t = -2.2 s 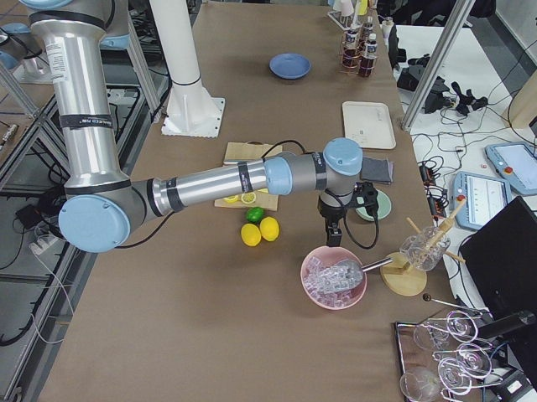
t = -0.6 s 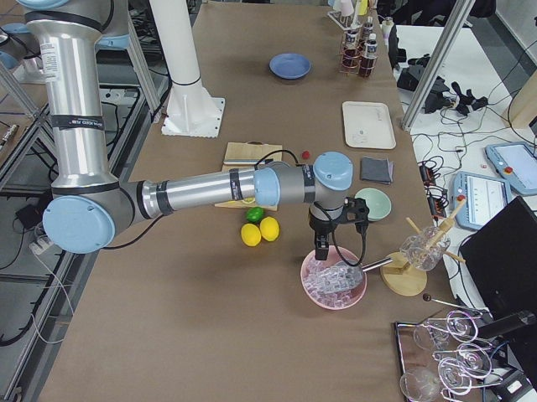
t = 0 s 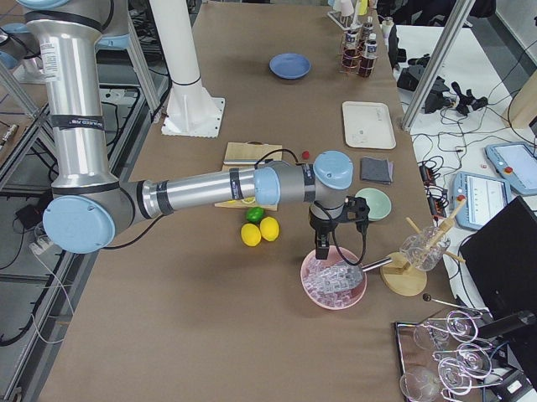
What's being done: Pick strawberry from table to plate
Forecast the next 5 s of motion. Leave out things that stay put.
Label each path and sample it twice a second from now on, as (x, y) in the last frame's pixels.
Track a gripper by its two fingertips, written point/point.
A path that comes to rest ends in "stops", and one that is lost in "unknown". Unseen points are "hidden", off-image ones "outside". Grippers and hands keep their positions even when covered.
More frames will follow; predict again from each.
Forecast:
robot's left gripper: outside outside outside outside outside outside outside outside/(306, 5) (308, 21)/(305, 26) (302, 41)/(300, 45) (297, 54)/(294, 58)
robot's right gripper: (319, 228)/(319, 256) (320, 227)/(321, 254) (320, 226)/(322, 254) (320, 227)/(321, 254) (319, 227)/(320, 255) (316, 224)/(317, 252) (319, 209)/(319, 236) (321, 190)/(323, 216) (322, 165)/(324, 188) (317, 156)/(317, 177) (315, 156)/(315, 177)

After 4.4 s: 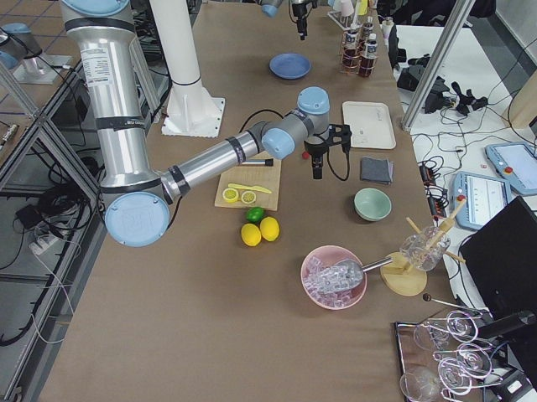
blue plate: (290, 65) (290, 65) (291, 65) (294, 67) (297, 73) (293, 92) (287, 110) (284, 121) stops
robot's left gripper: (303, 38)/(301, 42) (297, 53)/(295, 57) (294, 58)/(293, 59) (292, 53)/(292, 54) (298, 65)/(298, 65) (285, 96)/(285, 96) (282, 105)/(282, 105) (293, 93)/(294, 97) (306, 75)/(306, 79) (317, 60)/(313, 66) (321, 53)/(318, 60)
robot's right gripper: (318, 156)/(318, 178) (315, 156)/(315, 177) (316, 155)/(317, 176) (317, 155)/(317, 176) (316, 152)/(316, 173) (315, 146)/(315, 165) (308, 140)/(307, 159) (301, 139)/(302, 156) (302, 139)/(302, 156) (306, 147)/(306, 162) (304, 149)/(304, 162)

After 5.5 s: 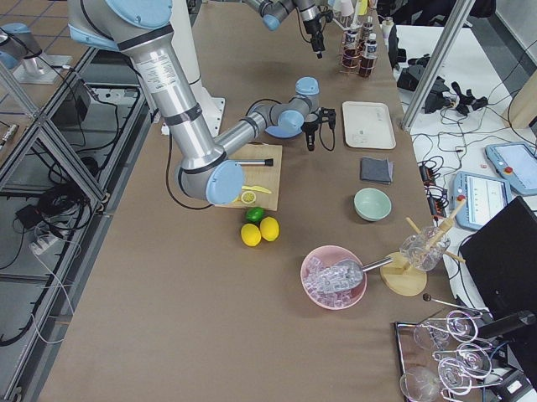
robot's left gripper: (321, 52)/(319, 59) (322, 49)/(320, 56) (319, 42)/(316, 49) (317, 41)/(314, 48) (317, 41)/(314, 47) (317, 34)/(313, 40) (315, 8)/(311, 16) outside/(307, 1) stops
robot's right gripper: (310, 145)/(311, 150) (309, 123)/(309, 128) (286, 116)/(286, 120) (283, 118)/(283, 122) (283, 113)/(284, 123) (292, 102)/(292, 116) (308, 144)/(312, 161) (320, 212)/(327, 238) (314, 243)/(318, 273) (314, 246)/(318, 277) (315, 247)/(319, 278)

